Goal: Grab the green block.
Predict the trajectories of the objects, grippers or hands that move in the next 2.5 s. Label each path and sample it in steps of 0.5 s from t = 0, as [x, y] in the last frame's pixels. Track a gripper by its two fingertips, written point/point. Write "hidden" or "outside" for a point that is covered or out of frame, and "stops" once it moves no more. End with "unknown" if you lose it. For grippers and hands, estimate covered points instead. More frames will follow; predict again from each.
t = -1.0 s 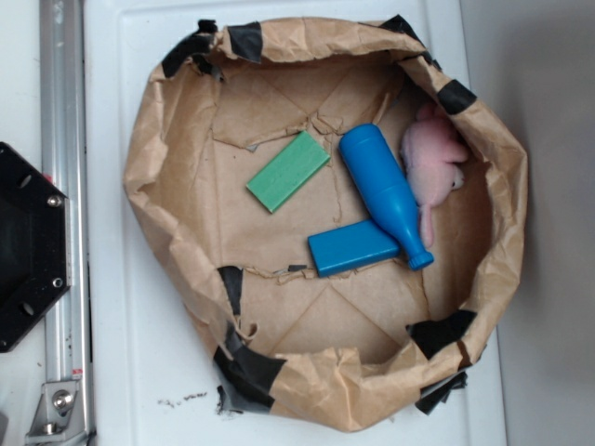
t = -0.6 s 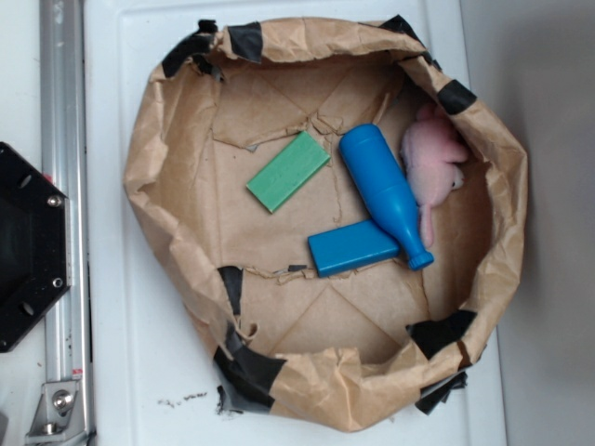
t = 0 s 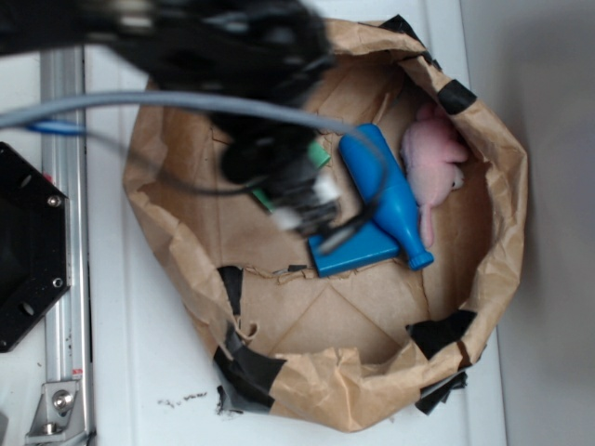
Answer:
green block: [288, 171] [288, 171] [288, 171] [283, 175] [267, 180] [273, 174]
black robot gripper: [297, 210]/[223, 126] [338, 214]/[253, 125] [321, 216]/[256, 137] [303, 215]/[255, 146] [280, 210]/[255, 154] [279, 207]/[266, 144]

